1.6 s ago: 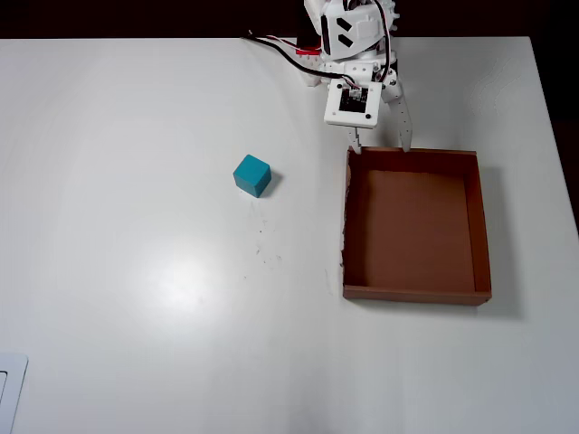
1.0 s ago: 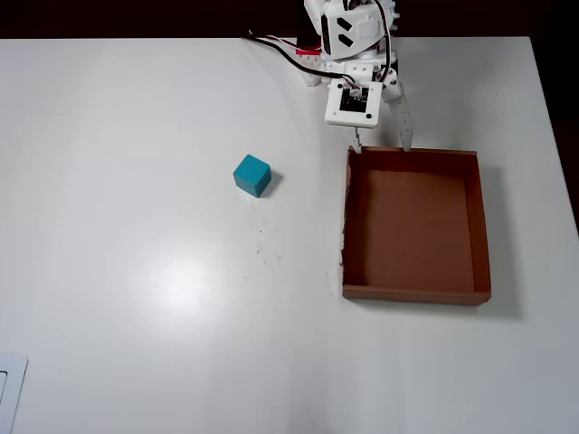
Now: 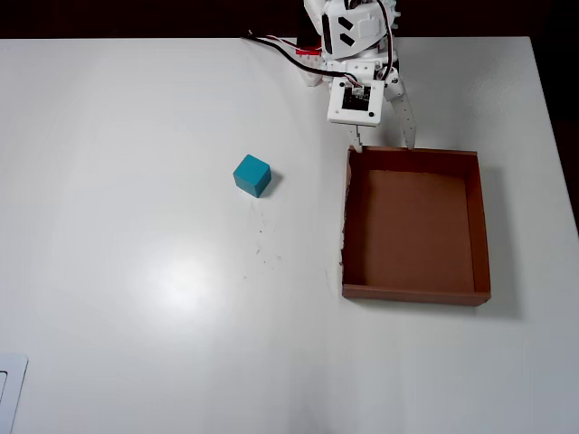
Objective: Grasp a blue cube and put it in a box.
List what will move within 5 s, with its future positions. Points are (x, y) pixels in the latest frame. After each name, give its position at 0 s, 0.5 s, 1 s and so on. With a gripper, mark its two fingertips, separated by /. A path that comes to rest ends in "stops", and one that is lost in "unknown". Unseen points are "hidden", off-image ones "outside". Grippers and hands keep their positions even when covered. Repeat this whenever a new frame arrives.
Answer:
gripper: (370, 147)/(387, 151) (370, 147)/(388, 152) (363, 148)/(376, 151) (325, 131)/(336, 138) (288, 121)/(294, 134) (255, 121)/(257, 137) (239, 144)/(242, 161) (241, 151)/(244, 168) (252, 162)/(256, 179) (256, 165)/(259, 180) (254, 167)/(256, 176)

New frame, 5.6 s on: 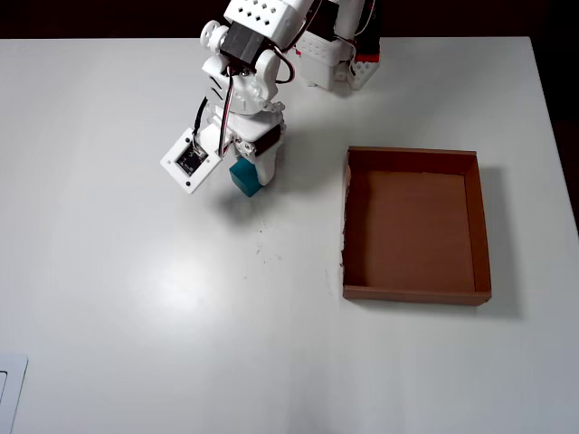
blue cube: (247, 175) (256, 175) (264, 174) (316, 176) (389, 182) hidden hidden hidden (398, 216) stops
gripper: (251, 167)/(252, 170) (252, 167)/(252, 170) (260, 168)/(261, 171) (308, 171)/(310, 173) (383, 170)/(386, 172) (411, 209)/(414, 211) (404, 208)/(408, 209) (391, 208)/(394, 209) (389, 211)/(400, 216) (388, 201)/(403, 209) (386, 191)/(402, 198)

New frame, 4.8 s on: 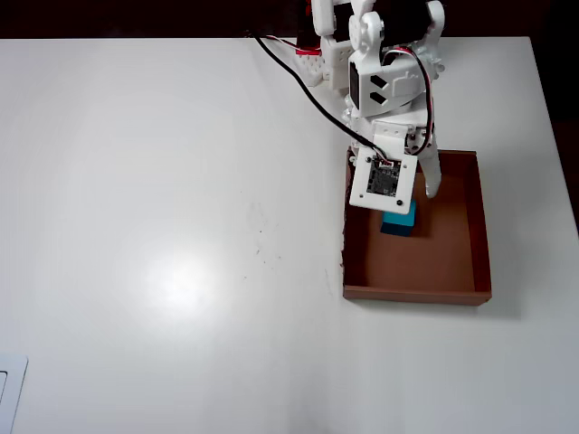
gripper: (386, 195)/(402, 202) (385, 184)/(402, 191) (383, 162)/(402, 167) (375, 154)/(394, 156) (371, 155)/(389, 156) (371, 165)/(386, 165) (378, 158)/(390, 158) (366, 159)/(376, 160) (360, 155)/(370, 156) (357, 147)/(369, 150) (359, 140)/(371, 142)

